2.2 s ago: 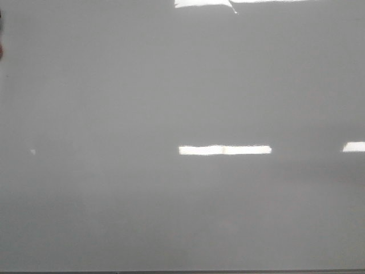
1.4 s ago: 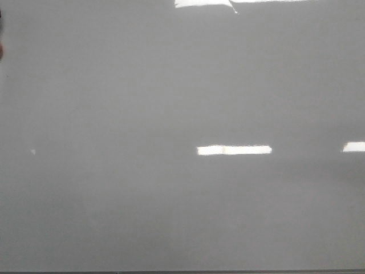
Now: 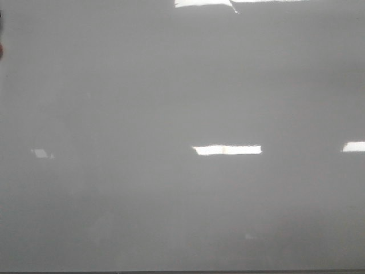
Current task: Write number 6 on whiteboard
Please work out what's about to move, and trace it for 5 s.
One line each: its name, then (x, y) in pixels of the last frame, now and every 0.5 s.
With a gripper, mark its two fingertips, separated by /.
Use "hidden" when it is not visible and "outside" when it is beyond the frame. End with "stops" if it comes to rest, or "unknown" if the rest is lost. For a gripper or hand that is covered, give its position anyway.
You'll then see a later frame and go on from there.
whiteboard marker with red magnet: (1, 46) (1, 46) (1, 46) (1, 46) hidden hidden hidden hidden (81, 49) (144, 86) (152, 85)
left gripper: outside outside outside outside (6, 65)/(3, 35) (6, 54)/(5, 36) outside outside (65, 88)/(78, 71) (119, 128)/(133, 110) (121, 118)/(136, 100)
right gripper: outside outside outside outside outside outside outside outside outside (295, 73)/(277, 47) (220, 87)/(197, 57)

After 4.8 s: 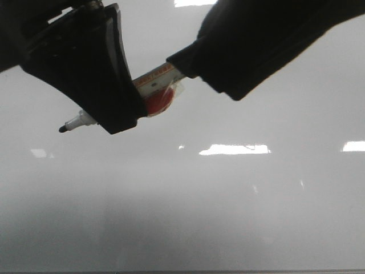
whiteboard marker with red magnet: (148, 85) (156, 84) (165, 84) (328, 5) (347, 1) (334, 2) (287, 15) (255, 65) (255, 60) (275, 61) (294, 58)
left gripper: (124, 127)/(139, 108) (118, 108)/(133, 89) (111, 88)/(128, 69) outside outside outside outside outside outside outside outside
right gripper: (220, 89)/(197, 57) (220, 85)/(196, 57) (220, 82)/(196, 56) outside outside outside (310, 21)/(302, 7) (277, 79)/(267, 64) (278, 75)/(267, 61) (326, 67)/(312, 43) (348, 63)/(337, 34)

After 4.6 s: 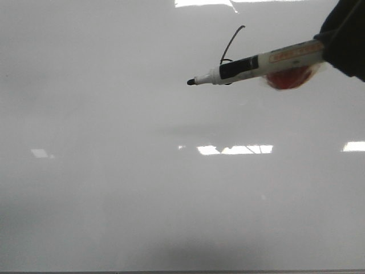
whiteboard marker with red magnet: (279, 62) (298, 58) (314, 53) (248, 31) (182, 8) hidden hidden hidden hidden hidden hidden
left gripper: outside outside (266, 136)/(291, 111) (215, 91)/(236, 69) (165, 46)/(180, 27) outside outside outside outside outside outside
right gripper: (336, 66)/(322, 39) (351, 63)/(341, 33) (364, 60)/(359, 27) outside outside outside outside outside outside outside outside

